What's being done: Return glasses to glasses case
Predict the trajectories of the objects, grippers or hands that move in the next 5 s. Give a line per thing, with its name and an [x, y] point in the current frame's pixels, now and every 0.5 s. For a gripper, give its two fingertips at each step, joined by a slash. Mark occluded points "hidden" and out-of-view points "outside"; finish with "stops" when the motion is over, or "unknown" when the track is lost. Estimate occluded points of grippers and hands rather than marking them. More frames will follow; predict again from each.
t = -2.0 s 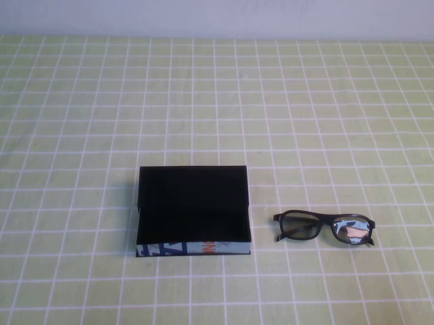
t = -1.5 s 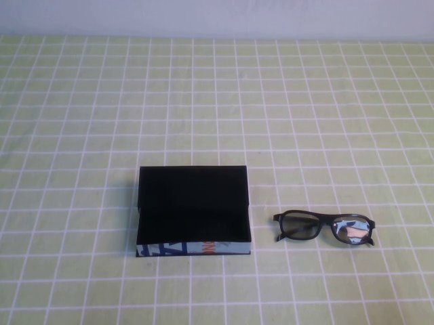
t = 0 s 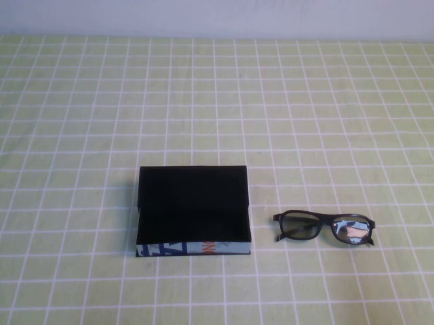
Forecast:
black-framed glasses: [324, 227] [324, 227] [324, 227] [324, 227] [324, 227] [324, 227] [324, 227] [324, 227] [325, 229] [327, 232] [335, 230]
robot's right gripper: outside outside [384, 287]/[384, 287] [316, 236]/[316, 235] [334, 228]/[333, 203] [326, 229]/[325, 203] [324, 233]/[323, 208] [324, 232]/[323, 211] [324, 226]/[323, 217] [327, 227]/[327, 225] [330, 231]/[330, 230]

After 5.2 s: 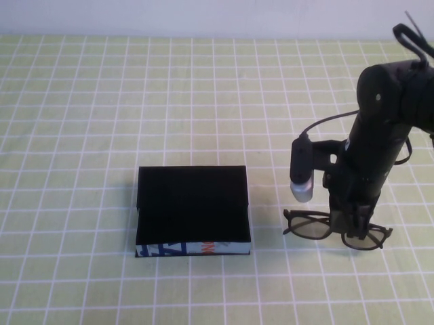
black-framed glasses: [338, 229] [302, 217] [252, 219] [202, 222] [192, 224] stops
robot's left gripper: outside outside outside outside outside outside outside outside outside outside [52, 269]/[52, 269]
robot's right gripper: [336, 229]/[336, 228] [301, 217]/[301, 217] [202, 216]/[201, 215] [194, 226]/[194, 225] [191, 225]/[191, 225] [193, 229]/[192, 227] [197, 216]/[197, 204] [235, 156]/[235, 156] [261, 114]/[261, 114] [252, 112]/[252, 112] [242, 115]/[242, 115]

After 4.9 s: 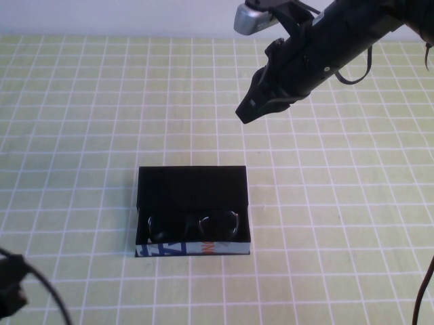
black glasses case: [193, 211] [193, 211] [193, 211] [193, 210] [193, 209] [193, 210] [194, 211] [194, 212] [192, 220] [190, 229] [190, 231]
robot's left gripper: [20, 265]/[20, 265] [141, 273]/[141, 273] [177, 250]/[177, 250] [174, 252]/[174, 252] [171, 250]/[171, 250] [171, 250]/[171, 250] [171, 250]/[171, 250] [171, 251]/[171, 251] [170, 251]/[170, 251] [148, 249]/[148, 249] [70, 214]/[70, 214]
robot's right gripper: [243, 115]/[243, 115] [242, 115]/[242, 115] [242, 116]/[242, 116] [237, 123]/[237, 123] [222, 122]/[222, 122] [212, 143]/[212, 143] [199, 161]/[199, 161] [197, 165]/[197, 165] [188, 194]/[188, 194] [202, 251]/[202, 251] [206, 229]/[206, 229]

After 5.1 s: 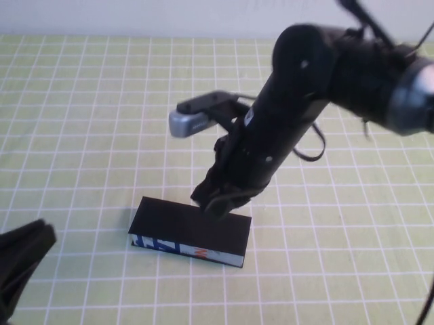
robot's left gripper: [51, 228]/[51, 228] outside [3, 269]/[3, 269] [4, 269]/[4, 269] [4, 269]/[4, 269] [4, 269]/[4, 269] [4, 269]/[4, 269] [4, 269]/[4, 269] outside outside outside
robot's right gripper: [212, 214]/[212, 214] [293, 189]/[293, 189] [391, 257]/[391, 257] [392, 314]/[392, 314] outside outside outside stops

